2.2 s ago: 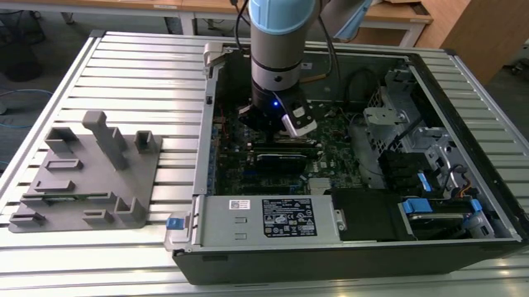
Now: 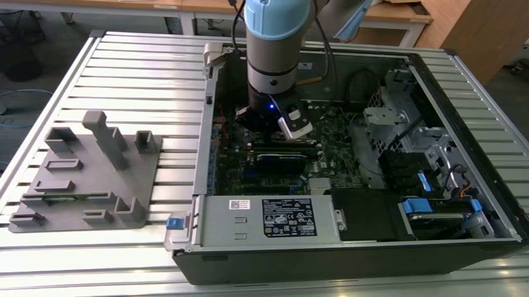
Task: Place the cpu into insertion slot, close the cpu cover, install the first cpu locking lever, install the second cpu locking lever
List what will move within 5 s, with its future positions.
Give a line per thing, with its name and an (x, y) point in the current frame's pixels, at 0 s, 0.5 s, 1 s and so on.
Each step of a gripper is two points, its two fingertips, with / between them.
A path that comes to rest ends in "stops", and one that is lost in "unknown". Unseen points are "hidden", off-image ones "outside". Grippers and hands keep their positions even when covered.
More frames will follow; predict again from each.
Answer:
gripper: (268, 146)/(268, 146) (268, 145)/(268, 145) (268, 143)/(268, 143) (269, 141)/(268, 141) (270, 141)/(270, 141) (273, 141)/(273, 141) (279, 141)/(279, 141) (286, 141)/(286, 141) (290, 141)/(290, 141) (290, 138)/(289, 138) (289, 134)/(289, 134)

